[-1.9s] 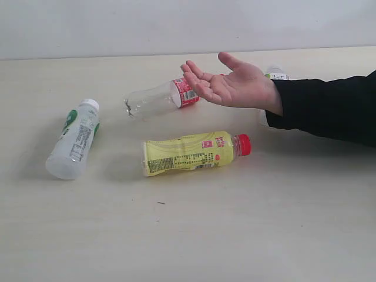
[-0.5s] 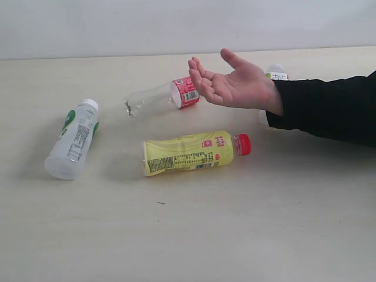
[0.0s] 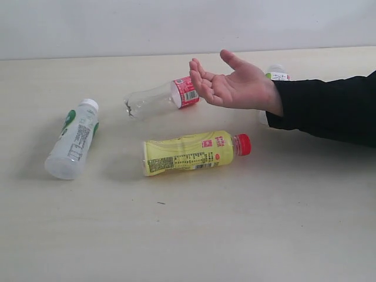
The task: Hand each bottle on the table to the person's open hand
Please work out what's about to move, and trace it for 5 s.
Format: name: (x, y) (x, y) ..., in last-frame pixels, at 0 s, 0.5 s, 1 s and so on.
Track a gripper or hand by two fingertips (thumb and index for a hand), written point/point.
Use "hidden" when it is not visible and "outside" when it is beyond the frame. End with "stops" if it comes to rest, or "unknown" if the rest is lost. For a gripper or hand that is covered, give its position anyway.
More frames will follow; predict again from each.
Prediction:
white bottle with green label: (73, 140) (73, 140) (73, 140) (73, 140) (73, 140) (73, 140) (73, 140) (73, 140) (74, 141) (105, 104) (172, 62)
person's hand: (222, 52)/(194, 59) (222, 52)/(195, 59) (222, 52)/(195, 60) (222, 52)/(194, 61) (222, 52)/(194, 61) (222, 53)/(194, 62) (222, 56)/(194, 65) (222, 58)/(194, 69) (222, 59)/(194, 70) (220, 61)/(192, 74) (220, 63)/(191, 77)
robot's left gripper: outside outside outside outside (5, 74)/(6, 74) (37, 102)/(67, 107) (36, 106)/(80, 114) (61, 129)/(100, 137) (73, 144)/(107, 151) (82, 95)/(115, 94) (163, 74)/(202, 66)

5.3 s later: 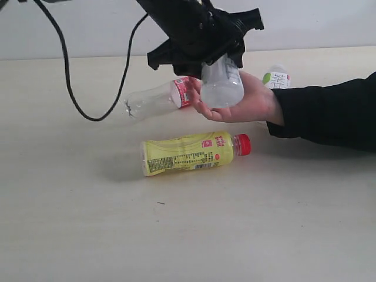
white bottle with green label: (220, 63) (224, 75) (222, 75) (234, 81) hidden hidden hidden hidden hidden hidden hidden
yellow bottle with red cap: (194, 153) (194, 153) (194, 153) (194, 153) (194, 153) (194, 153) (194, 153) (194, 153) (194, 153) (195, 154) (188, 161)
person's hand: (220, 63)/(190, 78) (222, 63)/(192, 78) (224, 62)/(192, 76) (238, 64)/(208, 74) outside outside (357, 25)/(345, 29) (320, 31)/(303, 35) (259, 41)/(234, 45) (225, 50)/(195, 56) (221, 55)/(192, 63)
robot's left gripper: (214, 81)/(251, 69) (223, 97)/(256, 85) (219, 95)/(271, 72) (212, 77)/(269, 55) (148, 62)/(203, 68) (141, 84)/(176, 118) (159, 108)/(173, 150) (181, 130)/(189, 171) (186, 144)/(193, 184) (186, 154)/(192, 191) (181, 162)/(185, 192)

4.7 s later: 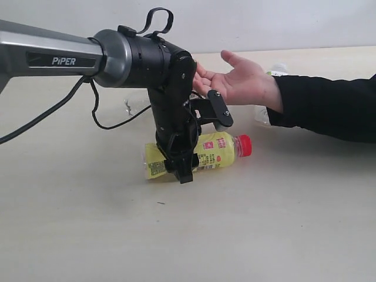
yellow bottle with red cap: (196, 155) (182, 166) (188, 136) (230, 68) (229, 50) (225, 53) (221, 56) (217, 61) (223, 63) hidden hidden
person's hand: (223, 53)/(193, 60) (220, 56)/(190, 66) (219, 59)/(187, 69) (218, 60)/(184, 70) (219, 60)/(182, 69) (222, 59)/(183, 69) (225, 59)/(184, 69) (226, 58)/(185, 69) (236, 56)/(198, 65) outside outside
robot's left gripper: (186, 157)/(191, 186) (170, 169)/(174, 199) (171, 143)/(184, 173) (222, 89)/(264, 91) (222, 60)/(265, 49) (214, 79)/(252, 70) (215, 83)/(249, 73) (213, 81)/(263, 65) (209, 63)/(263, 52) (179, 46)/(231, 61) (154, 47)/(175, 90)

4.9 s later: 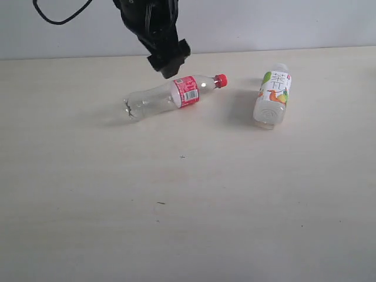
clear cola bottle with red label: (173, 96) (173, 96) (173, 96) (173, 96) (163, 77) (157, 64) (164, 60) (187, 64) (207, 84) (221, 108) (220, 123)
person's hand: outside (246, 104)/(217, 126) (209, 107)/(177, 120) (210, 101)/(179, 110) (209, 106)/(178, 115) (209, 108)/(178, 117) (209, 107)/(178, 116) (211, 106)/(178, 114) (212, 103)/(179, 111) (213, 102)/(179, 109) (215, 101)/(182, 107)
robot's left gripper: (154, 33)/(180, 76) (156, 73)/(175, 106) (162, 87)/(178, 118) (166, 96)/(182, 126) (169, 103)/(178, 117) (147, 70)/(162, 83) (157, 67)/(177, 82) (181, 83)/(209, 88) (211, 105)/(244, 106) (212, 125)/(243, 126) (211, 133)/(243, 135)

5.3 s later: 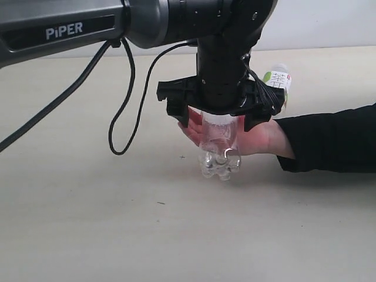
person's hand: (216, 100)/(184, 106) outside outside outside outside outside (248, 110)/(223, 126) (235, 110)/(208, 120) (221, 109)/(193, 114) (215, 108)/(187, 110) (215, 106)/(186, 108)
robot's left gripper: (194, 128)/(255, 134) (191, 109)/(252, 121) (198, 54)/(258, 63) (159, 3)/(159, 3) (102, 43)/(102, 44) (50, 128)/(50, 129) (26, 102)/(26, 102) stops
robot's right gripper: outside outside outside outside outside outside outside outside outside (278, 54)/(297, 56) (259, 83)/(301, 89)

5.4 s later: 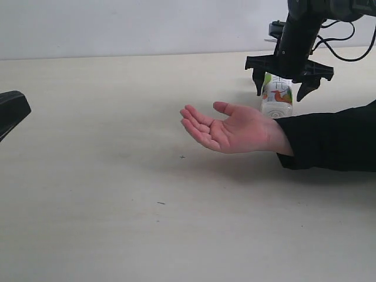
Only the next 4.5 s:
clear tea bottle with colourful label: (277, 95) (278, 81) (283, 22) (270, 21) (257, 66) (241, 99) (233, 110) (239, 107) (258, 104) (271, 102)
person's hand: (214, 105)/(186, 106) (214, 105)/(186, 107) (214, 105)/(186, 106) (214, 103)/(186, 105) (214, 103)/(187, 105) (215, 103)/(187, 105) (219, 101)/(189, 104) (231, 95)/(200, 99) (255, 90)/(222, 96) (271, 86)/(237, 94)
robot's right gripper: (261, 96)/(300, 103) (264, 88)/(293, 94) (272, 11)/(305, 18) (245, 9)/(283, 15) (242, 79)/(282, 81) (213, 100)/(248, 103) (208, 106)/(241, 109) (198, 104)/(240, 107) (198, 68)/(244, 73) (262, 29)/(263, 29)

